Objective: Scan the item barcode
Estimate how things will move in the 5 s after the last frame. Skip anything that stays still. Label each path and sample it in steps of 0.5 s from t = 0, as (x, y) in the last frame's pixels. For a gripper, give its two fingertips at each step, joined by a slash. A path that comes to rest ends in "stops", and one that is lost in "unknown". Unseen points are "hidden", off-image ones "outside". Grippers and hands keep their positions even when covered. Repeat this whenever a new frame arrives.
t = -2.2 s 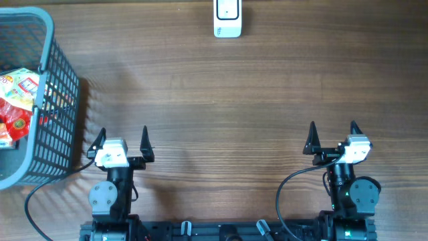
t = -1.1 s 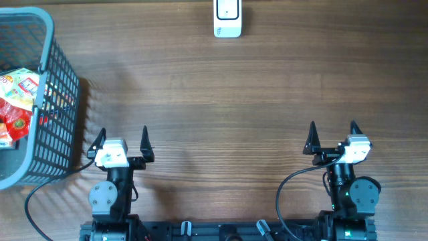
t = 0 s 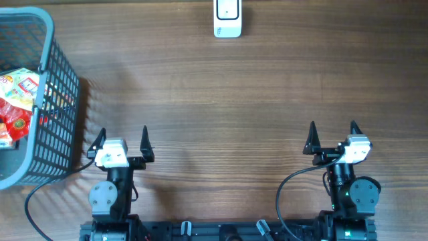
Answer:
robot's left gripper: (105, 129)/(142, 127) (105, 129)/(142, 127) (131, 124)/(164, 132) (145, 123)/(176, 151) (117, 105)/(155, 119) (73, 68)/(125, 82) outside/(26, 1) outside outside outside/(15, 67) (2, 109)/(25, 81)

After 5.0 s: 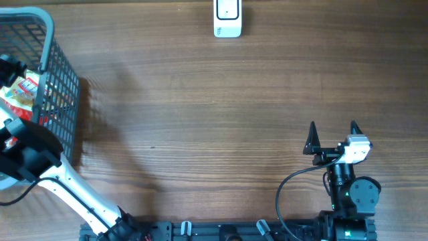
cream snack bag with blue edges: (25, 91) (25, 91) (27, 90) (30, 89) (34, 89) (52, 85) (97, 75) (141, 65) (181, 76) (206, 103) (211, 104)
robot's left gripper: (2, 109)/(25, 81) (23, 115)/(42, 88) (31, 105)/(45, 86) (33, 103)/(44, 88) (42, 95)/(42, 95) (26, 84)/(26, 84) outside (90, 32)/(90, 32) (188, 96)/(188, 96) (191, 115)/(218, 106) (143, 68)/(175, 53)

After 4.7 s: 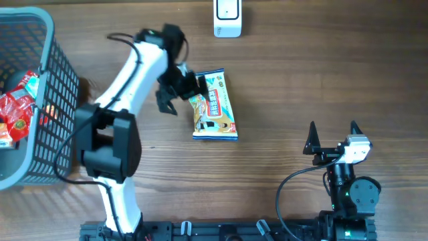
red candy pouch: (15, 114) (15, 114) (15, 114) (15, 114) (15, 114) (15, 114) (16, 113) (15, 107) (15, 76) (92, 72) (154, 82)
robot's left gripper: (177, 111)/(206, 99) (85, 40)/(120, 15) outside outside/(11, 90) (5, 125)/(26, 98) (5, 134)/(27, 107) (20, 126)/(31, 111) (24, 115)/(24, 115) outside (102, 50)/(102, 50) (166, 97)/(166, 97)

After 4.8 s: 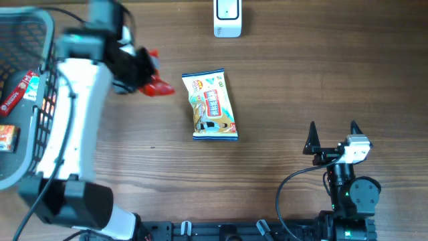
red candy pouch: (149, 75) (161, 93) (171, 107) (167, 109) (161, 112) (161, 112) (159, 114) (156, 118) (156, 118) (156, 118) (163, 116)
robot's left gripper: (150, 81)/(150, 81) (166, 106)/(177, 100) (154, 85)/(182, 72) (159, 84)/(159, 84) (169, 109)/(169, 109) (152, 87)/(152, 87) (159, 116)/(159, 116) (154, 116)/(154, 116) (138, 101)/(138, 101) (131, 123)/(131, 123) (149, 115)/(149, 115)

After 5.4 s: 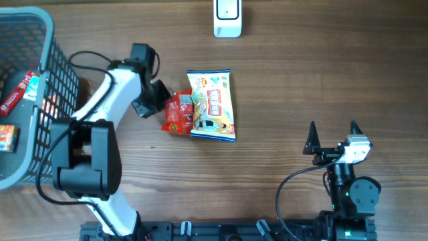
small orange tissue pack: (49, 108) hidden (49, 108) (49, 108) (49, 108) (49, 108) (46, 104) (34, 66) (77, 47) (169, 79) (187, 92)
robot's left gripper: (160, 108)/(160, 108) (94, 48)/(119, 27) outside outside/(19, 61) (27, 105)/(52, 85) (47, 117)/(64, 105) (54, 111)/(54, 111) outside (87, 43)/(87, 43) (171, 92)/(183, 87) (154, 93)/(183, 80)

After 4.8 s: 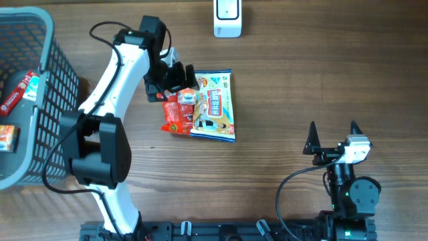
robot's left gripper: (168, 99)/(196, 90) (87, 56)/(118, 35) outside outside outside/(15, 116) (1, 147)/(21, 120) (3, 149)/(23, 123) (14, 100)/(38, 74) (29, 101)/(52, 84) (34, 97)/(52, 87) (48, 94)/(48, 94)

